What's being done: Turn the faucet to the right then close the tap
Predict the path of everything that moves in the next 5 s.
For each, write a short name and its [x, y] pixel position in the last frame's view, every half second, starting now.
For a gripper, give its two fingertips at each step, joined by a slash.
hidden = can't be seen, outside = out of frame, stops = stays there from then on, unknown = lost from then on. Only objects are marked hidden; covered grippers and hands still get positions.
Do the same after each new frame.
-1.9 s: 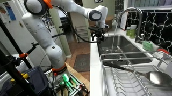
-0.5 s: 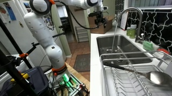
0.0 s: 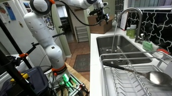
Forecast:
gripper: [107, 24]/[101, 26] [115, 12]/[109, 17] [118, 11]/[113, 15] [119, 12]/[114, 15] [121, 14]/[117, 14] [122, 15]/[119, 15] [123, 16]/[121, 15] [123, 16]/[121, 15] [122, 16]/[120, 16] [121, 17]/[119, 17] [121, 17]/[119, 17]

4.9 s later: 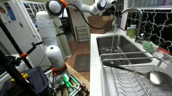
gripper: [121, 17]/[119, 17] [121, 17]/[119, 18] [122, 18]/[119, 18] [122, 18]/[119, 18] [118, 19]/[112, 20] [117, 18]/[111, 20] [117, 18]/[111, 20] [124, 25]/[117, 25] [130, 27]/[122, 26] [134, 29]/[126, 27] [141, 33]/[132, 31]

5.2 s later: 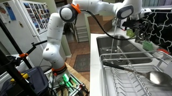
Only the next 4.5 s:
gripper: [144, 34]/[134, 32] [145, 35]/[135, 33] [142, 36]/[133, 33] [141, 35]/[132, 32] [141, 35]/[132, 32] [138, 34]/[130, 31] [135, 31]/[126, 28] [124, 28]/[117, 24] [121, 23]/[114, 18] [120, 20]/[113, 16]

